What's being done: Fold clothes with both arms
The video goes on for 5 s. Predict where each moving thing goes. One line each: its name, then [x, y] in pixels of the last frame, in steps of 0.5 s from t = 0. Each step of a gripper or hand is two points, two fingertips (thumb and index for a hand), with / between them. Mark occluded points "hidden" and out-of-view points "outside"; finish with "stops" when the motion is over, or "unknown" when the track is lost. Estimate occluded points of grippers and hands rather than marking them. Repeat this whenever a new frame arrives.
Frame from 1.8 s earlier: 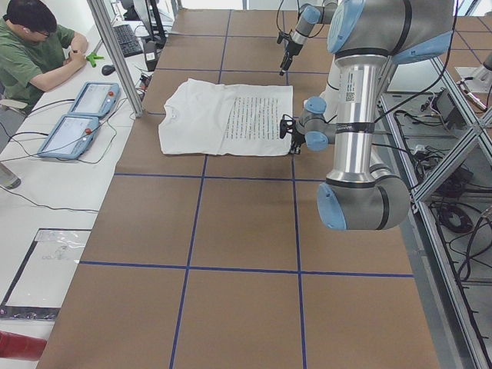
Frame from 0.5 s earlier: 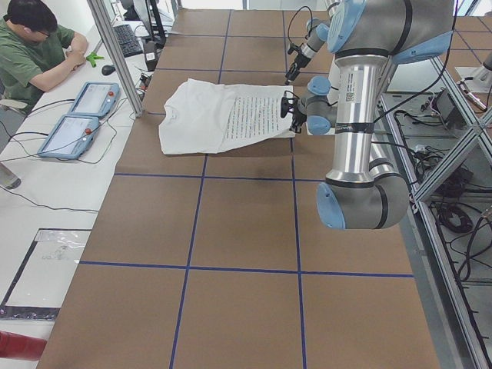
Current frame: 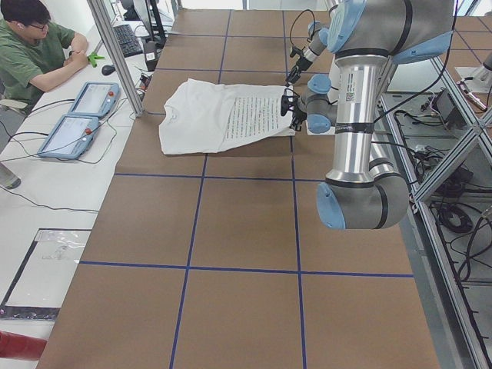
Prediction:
white printed T-shirt: [222, 118] [222, 118] [222, 118] [222, 117] [224, 116] [229, 114] [233, 112] [226, 115] [219, 118] [211, 121] [211, 121]
hand on the left: [74, 54]/[80, 52] [90, 56]/[97, 57] [92, 61]/[99, 63] [96, 64]/[103, 67] [99, 65]/[105, 68] [97, 63]/[103, 66] [96, 62]/[102, 63] [95, 60]/[100, 61] stops
hand on the right: [71, 56]/[65, 62] [70, 58]/[65, 62] [92, 53]/[95, 54] [96, 54]/[101, 54] stops
robot's left gripper: [291, 128]/[291, 127] [291, 127]/[291, 126] [291, 127]/[291, 126] [291, 126]/[291, 125] [291, 125]/[291, 124] [296, 116]/[296, 116] [295, 96]/[295, 96] [253, 95]/[254, 94] [213, 101]/[213, 101] [188, 123]/[188, 123] [187, 143]/[187, 143]
robot's right gripper: [286, 87]/[286, 82] [287, 89]/[287, 84] [289, 90]/[288, 85] [289, 90]/[289, 86] [289, 88]/[289, 88] [291, 74]/[291, 74] [284, 48]/[284, 48] [258, 35]/[258, 34] [224, 40]/[224, 40] [203, 59]/[203, 59] [201, 73]/[201, 73]

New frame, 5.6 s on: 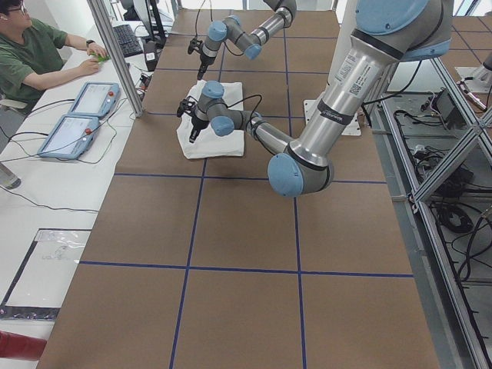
white printed T-shirt: [211, 121] [211, 121] [211, 121] [211, 121] [211, 121] [210, 122] [209, 123] [202, 129] [193, 137] [189, 141] [189, 142]
robot's left gripper: [192, 142]/[193, 140] [215, 150]/[222, 137] [235, 154]/[240, 139] [237, 154]/[241, 142] [237, 154]/[241, 144] [239, 150]/[239, 149] [234, 153]/[234, 153] [193, 166]/[194, 166] [156, 170]/[156, 170] [145, 167]/[148, 164] [148, 168]/[159, 156]
robot's right gripper: [200, 80]/[203, 73] [204, 78]/[208, 68] [205, 79]/[209, 68] [205, 79]/[210, 69] [206, 80]/[210, 70] [207, 80]/[211, 70] [207, 80]/[211, 70] [207, 81]/[212, 70] [210, 83]/[214, 73] [213, 90]/[218, 80] [211, 104]/[217, 97]

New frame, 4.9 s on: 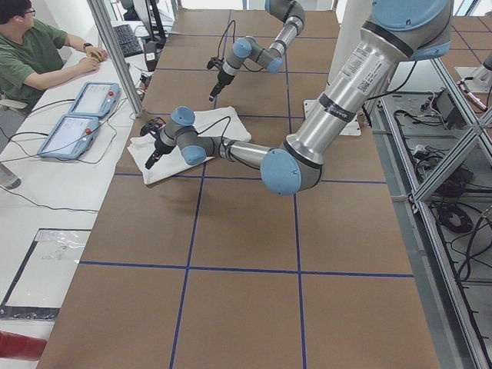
white printed T-shirt: [189, 142] [189, 142] [189, 142] [192, 140] [200, 132] [209, 124] [217, 120] [225, 118] stops
hand on the left: [93, 58]/[99, 61] [92, 57]/[98, 60] [90, 56]/[96, 58] [89, 56]/[96, 58] [91, 58]/[97, 60] [92, 59]/[98, 62] [93, 60]/[99, 62] [94, 59]/[100, 62] [89, 57]/[95, 60] [52, 42]/[57, 39] [15, 27]/[19, 18]
hand on the right: [98, 56]/[105, 59] [98, 56]/[104, 59] [98, 56]/[103, 59] [98, 55]/[103, 59] [97, 55]/[103, 58] [97, 55]/[102, 58] [96, 56]/[102, 58] [95, 56]/[101, 59] [92, 55]/[98, 58] [86, 56]/[92, 58] [81, 57]/[87, 58]
robot's left gripper: [148, 168]/[158, 158] [149, 167]/[160, 155] [150, 167]/[161, 155] [151, 167]/[161, 155] [151, 167]/[161, 154] [152, 167]/[162, 154] [153, 168]/[163, 155] [153, 167]/[164, 154] [154, 165]/[164, 152] [157, 165]/[168, 152] [159, 166]/[169, 153]
robot's right gripper: [211, 101]/[217, 94] [214, 112]/[219, 106] [216, 112]/[221, 107] [218, 110]/[219, 109] [219, 107]/[219, 107] [230, 91]/[230, 90] [254, 92]/[254, 91] [266, 95]/[266, 93] [250, 93]/[253, 84] [221, 100]/[227, 88] [199, 107]/[206, 96]

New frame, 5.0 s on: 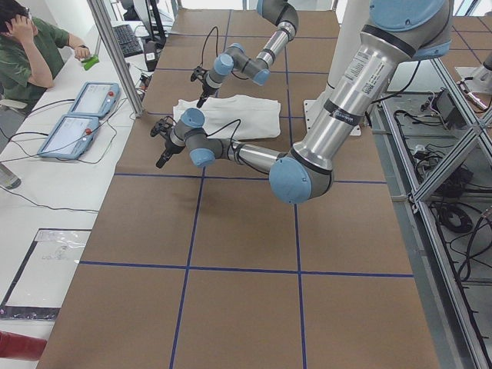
hand on the left: [12, 26]/[15, 16] [10, 26]/[11, 16] [8, 26]/[6, 15] [11, 28]/[11, 19] [19, 30]/[25, 28] [22, 32]/[27, 31] [21, 32]/[22, 31] [20, 32]/[18, 31] stops
hand on the right: [81, 57]/[86, 58] [81, 57]/[86, 58] [81, 57]/[87, 58] [81, 57]/[86, 58] [80, 57]/[86, 58] [78, 58]/[82, 59] [76, 59]/[76, 61] [73, 60]/[70, 62] [72, 60]/[68, 64] stops
robot's right gripper: [199, 107]/[206, 96] [199, 108]/[205, 97] [200, 109]/[206, 98] [201, 110]/[207, 97] [201, 107]/[205, 93] [208, 94]/[209, 80] [207, 89]/[209, 74] [210, 100]/[213, 86] [210, 109]/[214, 96] stops

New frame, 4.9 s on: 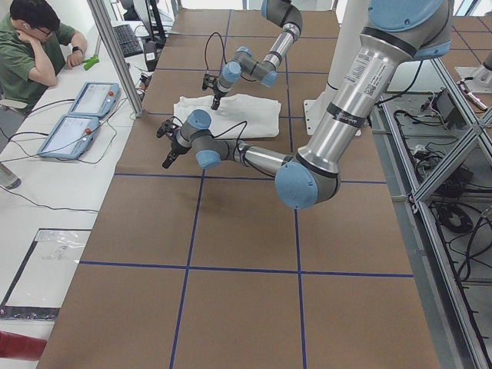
hand on the left: [21, 32]/[17, 31] [22, 32]/[19, 31] outside outside outside [6, 108]/[12, 113] [4, 107]/[9, 111] stops
hand on the right: [72, 62]/[68, 66] [72, 62]/[68, 67] [68, 58]/[63, 62] [60, 52]/[56, 54] [56, 48]/[52, 50] outside outside [60, 59]/[67, 61] [61, 58]/[68, 58] [61, 56]/[69, 55] [61, 56]/[69, 53]
robot's left gripper: [165, 166]/[175, 153] [165, 166]/[175, 153] [166, 167]/[176, 154] [166, 167]/[176, 153] [166, 167]/[176, 153] [166, 166]/[176, 153] [166, 165]/[176, 152] [166, 165]/[176, 152] [166, 165]/[176, 152] [166, 165]/[176, 152] [171, 156]/[181, 142]
robot's right gripper: [213, 108]/[216, 94] [212, 105]/[214, 91] [212, 105]/[214, 91] [216, 97]/[217, 82] [222, 85]/[222, 70] [226, 85]/[227, 72] [245, 101]/[248, 88] [257, 106]/[259, 93] [261, 103]/[263, 89] [264, 89]/[265, 75] [262, 81]/[262, 68]

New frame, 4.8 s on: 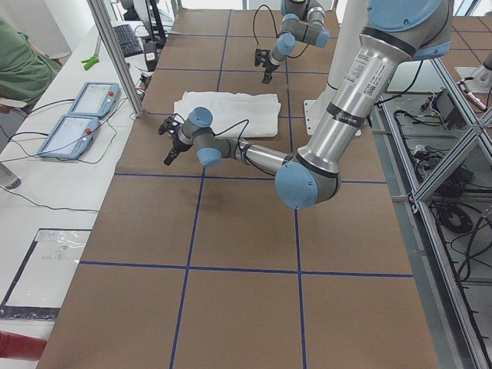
hand on the right: [61, 55]/[70, 53] [59, 56]/[67, 53] [59, 56]/[67, 53] [58, 56]/[66, 53] [58, 56]/[66, 53] [58, 56]/[66, 53] [58, 58]/[66, 56] [58, 60]/[67, 59] [57, 60]/[65, 61] stops
robot's left gripper: [167, 163]/[177, 150] [184, 147]/[193, 131] [229, 128]/[234, 111] [258, 130]/[259, 113] [271, 135]/[269, 120] [272, 136]/[271, 124] [272, 138]/[271, 126] [273, 138]/[272, 127] [273, 135]/[272, 128] [273, 132]/[272, 131] [272, 131]/[272, 130]
robot's right gripper: [263, 83]/[264, 68] [262, 78]/[262, 67] [265, 73]/[265, 67] [269, 72]/[272, 69] [270, 73]/[272, 70] [270, 73]/[272, 70] [270, 74]/[272, 71] [270, 74]/[273, 71] [270, 74]/[273, 71] [269, 80]/[272, 78] [267, 95]/[274, 92]

